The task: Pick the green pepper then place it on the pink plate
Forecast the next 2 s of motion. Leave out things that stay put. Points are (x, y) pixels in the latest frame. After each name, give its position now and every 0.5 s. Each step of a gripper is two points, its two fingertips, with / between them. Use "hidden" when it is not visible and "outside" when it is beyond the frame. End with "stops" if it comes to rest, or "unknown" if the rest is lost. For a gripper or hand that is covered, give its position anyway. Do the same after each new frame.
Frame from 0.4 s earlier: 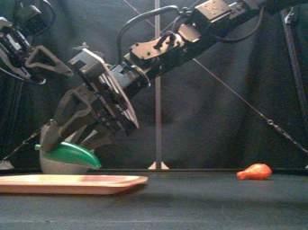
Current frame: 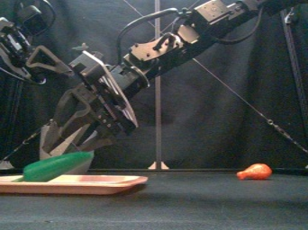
green pepper: (56, 167) (48, 174) stops
right gripper: (45, 152)/(65, 156) (85, 92)/(94, 105) (145, 43)/(144, 57) (151, 48)/(150, 61) (157, 52)/(156, 66)

